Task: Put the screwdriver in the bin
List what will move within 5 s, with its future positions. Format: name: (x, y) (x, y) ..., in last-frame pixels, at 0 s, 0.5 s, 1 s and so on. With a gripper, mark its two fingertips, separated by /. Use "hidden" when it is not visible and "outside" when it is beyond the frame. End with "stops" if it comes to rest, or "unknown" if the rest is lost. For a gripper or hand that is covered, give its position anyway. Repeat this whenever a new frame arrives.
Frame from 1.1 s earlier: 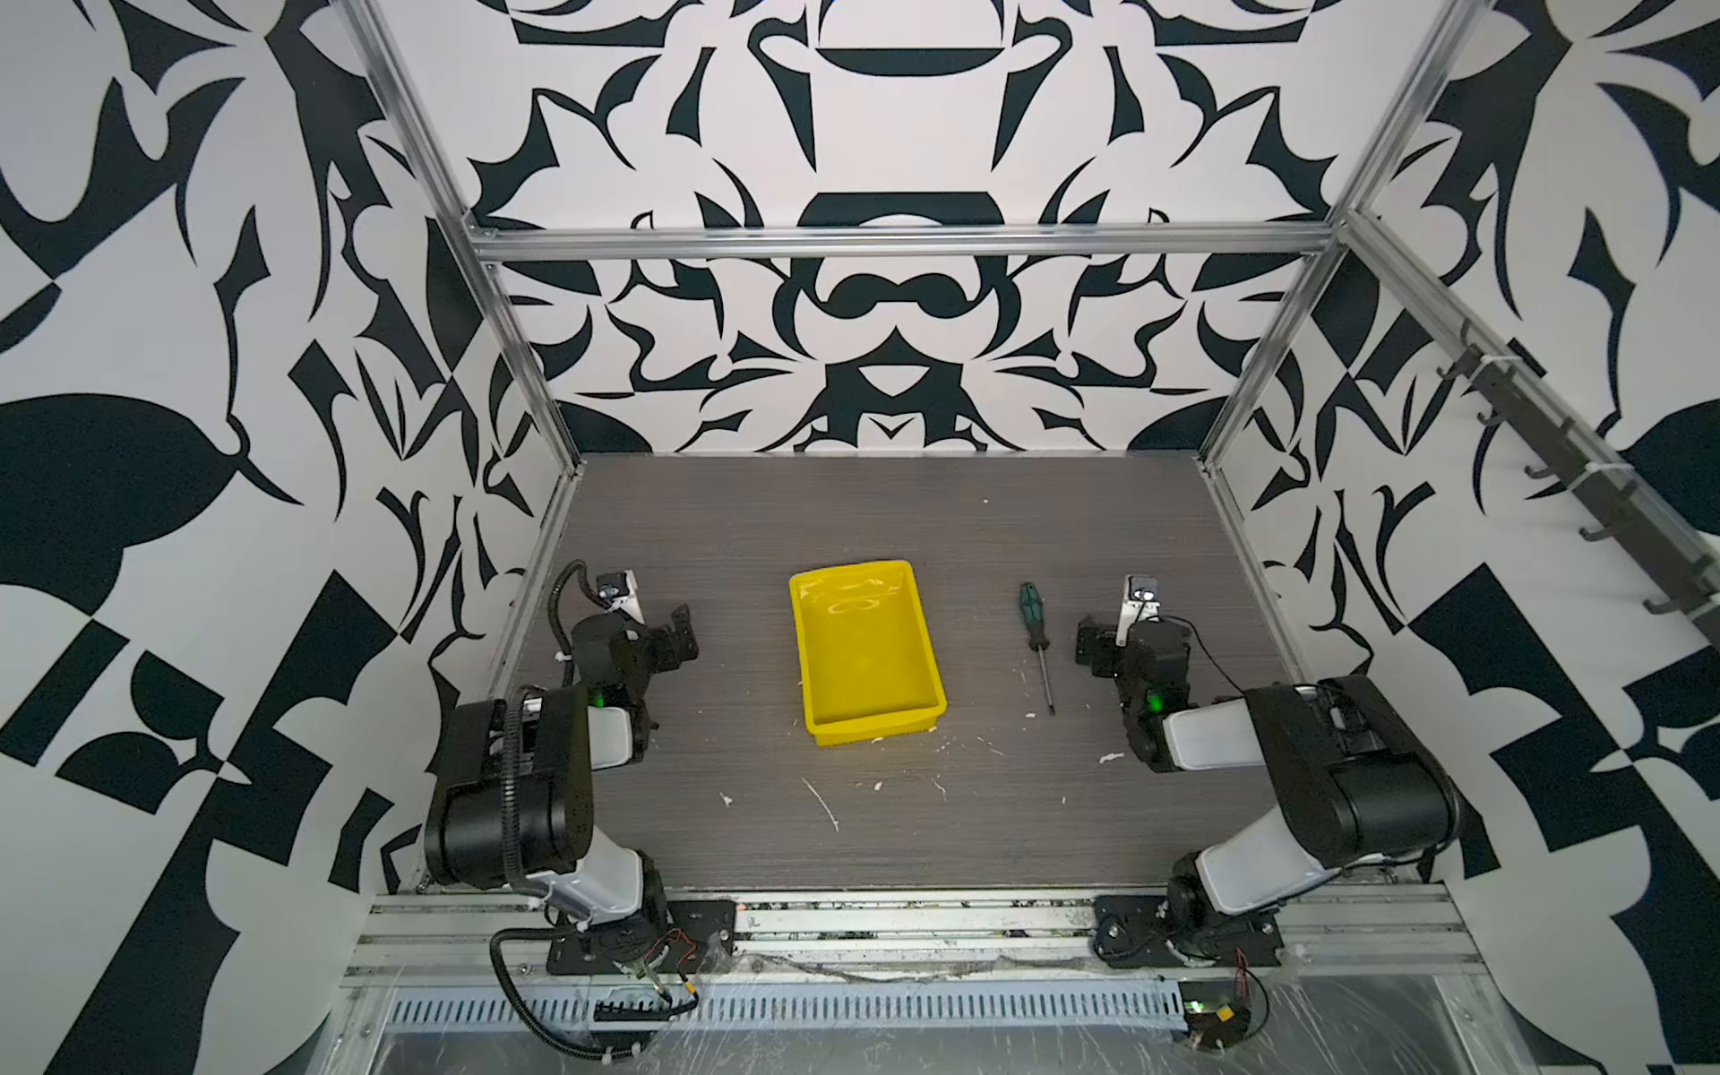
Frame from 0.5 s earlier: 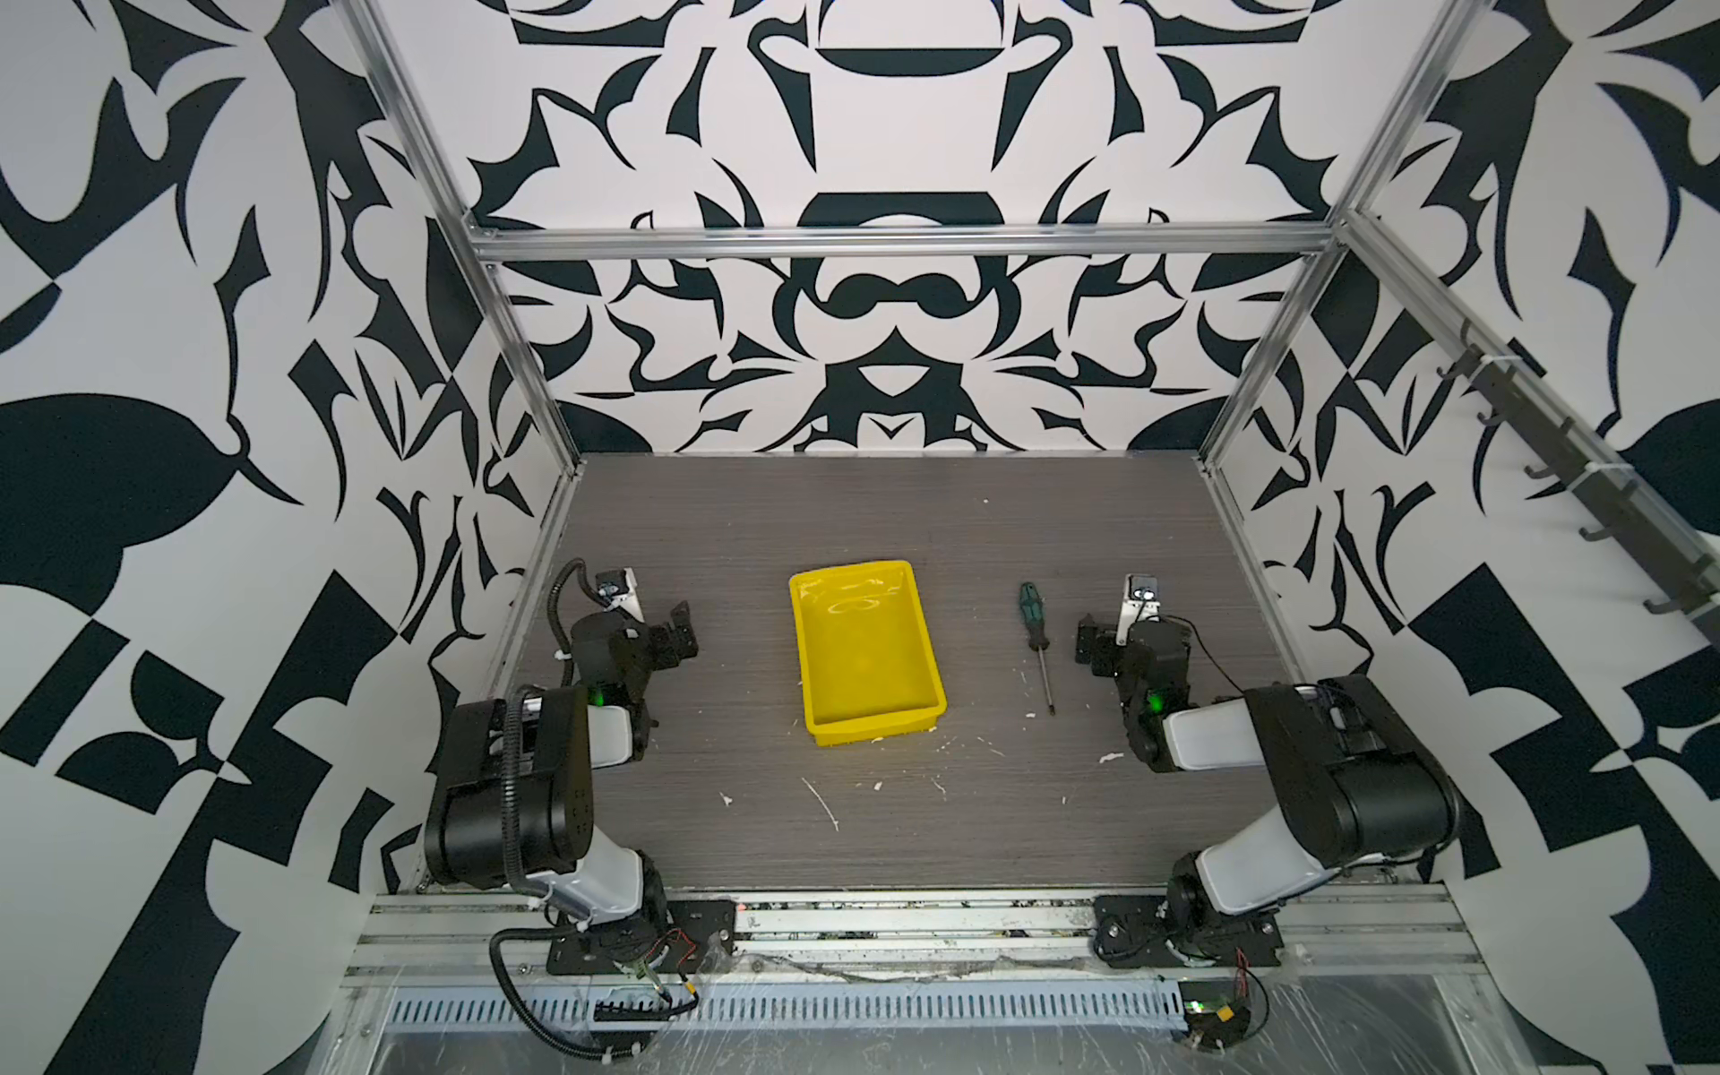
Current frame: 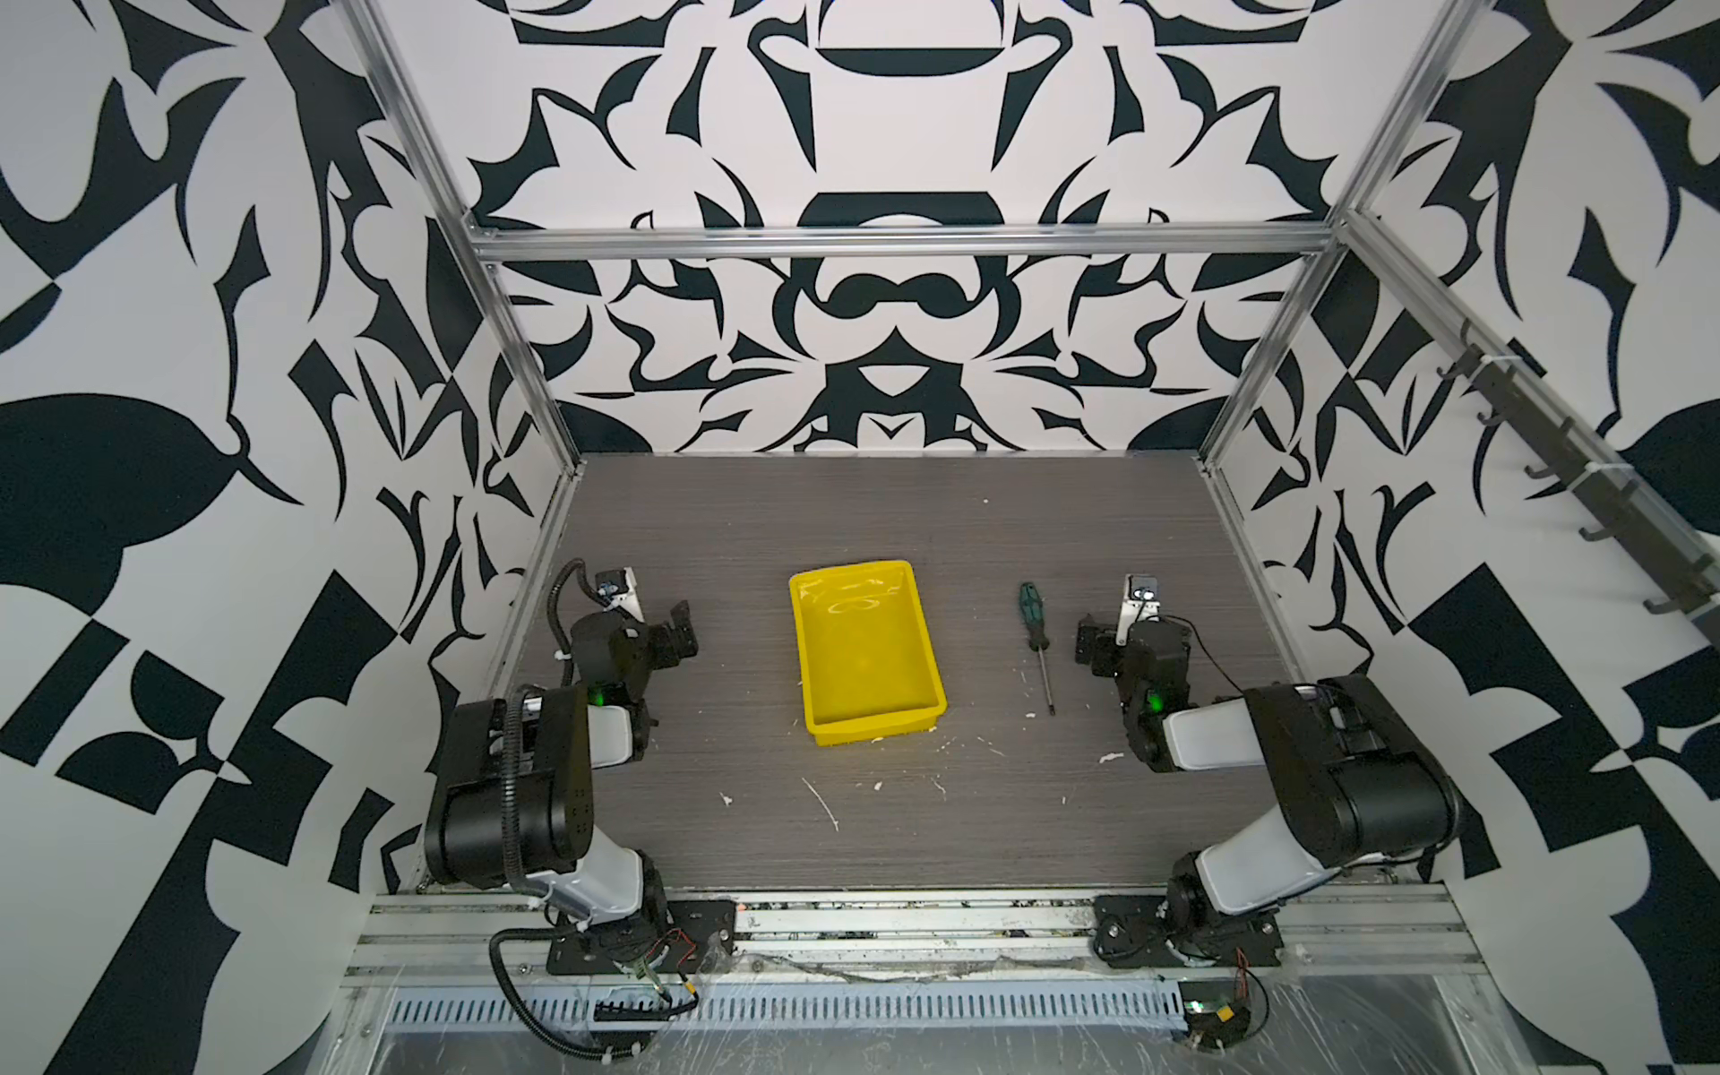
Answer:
green-handled screwdriver: (1035, 640) (1035, 640) (1035, 640) (1034, 641) (1029, 643) (1015, 644) (1014, 640) (1021, 644) (1032, 619) (932, 621) (848, 640)
left gripper: (629, 602)/(685, 602) (597, 559)/(650, 554) (629, 622)/(682, 575) (667, 673)/(727, 600) (685, 672)/(750, 597) (686, 671)/(753, 596) (688, 670)/(755, 594) (688, 672)/(755, 594) (686, 674)/(755, 594) (679, 687)/(750, 607) (673, 700)/(746, 620)
right gripper: (1086, 615)/(1145, 618) (1113, 570)/(1185, 578) (1062, 591)/(1141, 604) (1011, 628)/(1090, 633) (991, 636)/(1052, 634) (999, 629)/(1026, 629) (999, 621)/(1026, 621) (1007, 623)/(1034, 623) (1019, 593)/(1046, 593) (919, 593)/(947, 593) (835, 612)/(862, 612)

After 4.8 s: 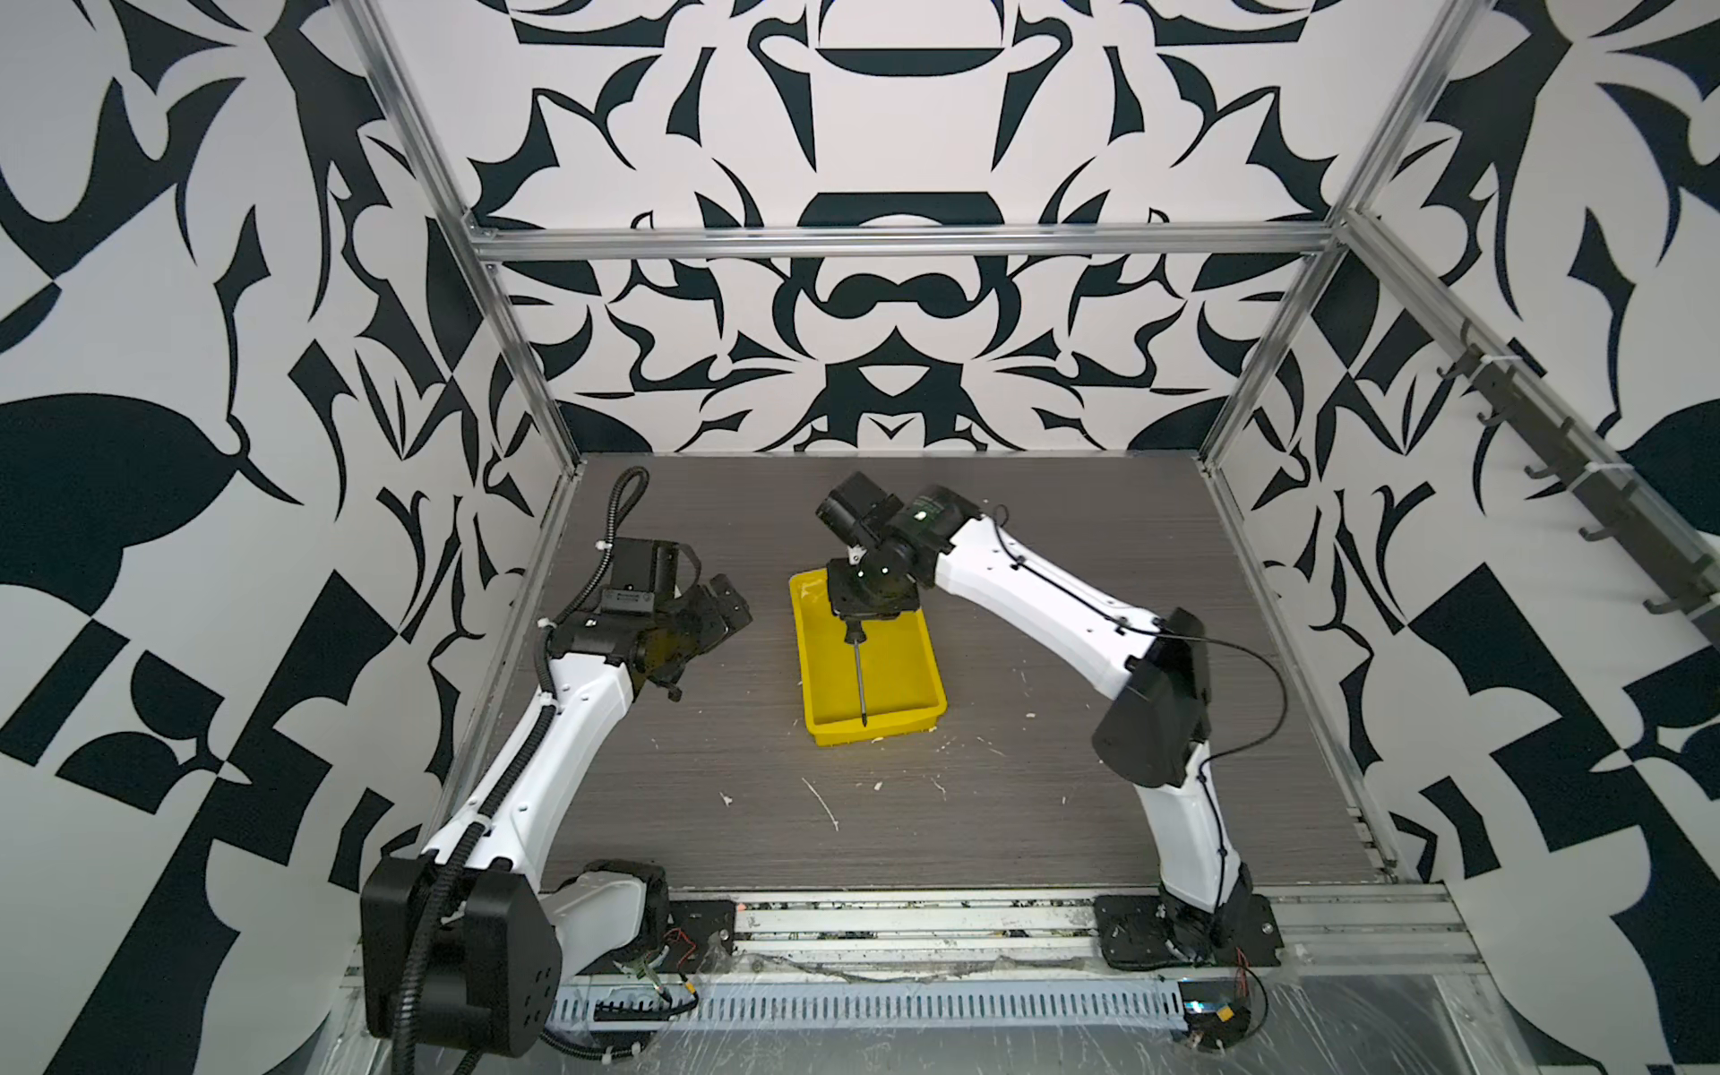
left gripper: (675, 696)/(747, 615) (671, 704)/(745, 625) (669, 712)/(744, 634) (669, 715)/(744, 637) (669, 715)/(743, 637) (666, 715)/(734, 637) (658, 684)/(713, 612) (620, 629)/(694, 603) (628, 611)/(686, 607) stops
right gripper: (841, 613)/(868, 613) (828, 611)/(855, 611) (824, 609)/(851, 609) (837, 619)/(864, 618) (843, 635)/(888, 629) (898, 624)/(948, 601) (1052, 629)/(1108, 624) (1143, 645)/(1237, 669) (1110, 630)/(1181, 636) (1098, 620)/(1164, 623) (1096, 637)/(1163, 642)

